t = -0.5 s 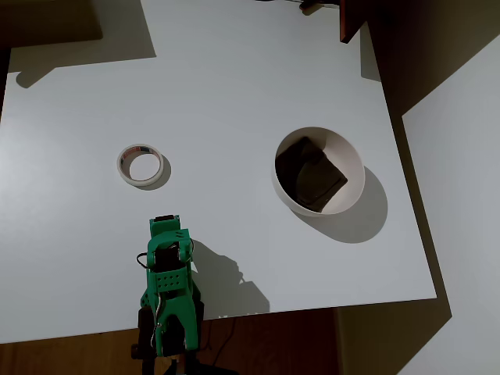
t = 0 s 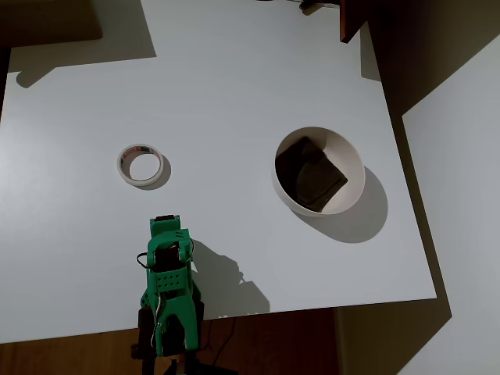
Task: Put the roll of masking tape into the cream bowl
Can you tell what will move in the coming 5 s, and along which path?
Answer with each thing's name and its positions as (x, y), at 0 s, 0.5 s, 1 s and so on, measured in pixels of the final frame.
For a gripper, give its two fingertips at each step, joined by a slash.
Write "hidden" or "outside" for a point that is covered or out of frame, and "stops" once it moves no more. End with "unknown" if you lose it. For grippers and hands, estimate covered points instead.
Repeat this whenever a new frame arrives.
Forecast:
roll of masking tape: (141, 165) (141, 165) (141, 165) (141, 165) (141, 165) (141, 165) (141, 165) (139, 166) (155, 161) (172, 156) (252, 161)
gripper: (167, 222)/(167, 222) (166, 211)/(166, 211) (159, 195)/(159, 177) (152, 191)/(151, 174) (151, 184)/(151, 165) (147, 190)/(146, 171) (140, 192)/(139, 178) (140, 186)/(139, 184) (135, 170)/(135, 167) (172, 179)/(172, 176) (244, 179)/(246, 177)

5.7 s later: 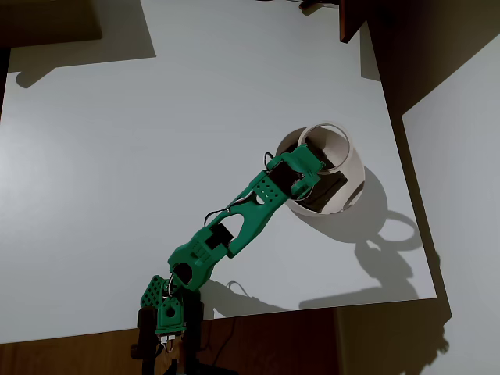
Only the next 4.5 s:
roll of masking tape: (324, 148) (321, 157) (316, 168) stops
gripper: (310, 162)/(312, 160) (308, 168)/(310, 167) (310, 170)/(325, 161) (282, 140)/(282, 140) (198, 118)/(198, 118) (153, 155)/(153, 155) (160, 186)/(160, 186) (166, 207)/(166, 207) (168, 223)/(168, 223) (168, 223)/(168, 222)

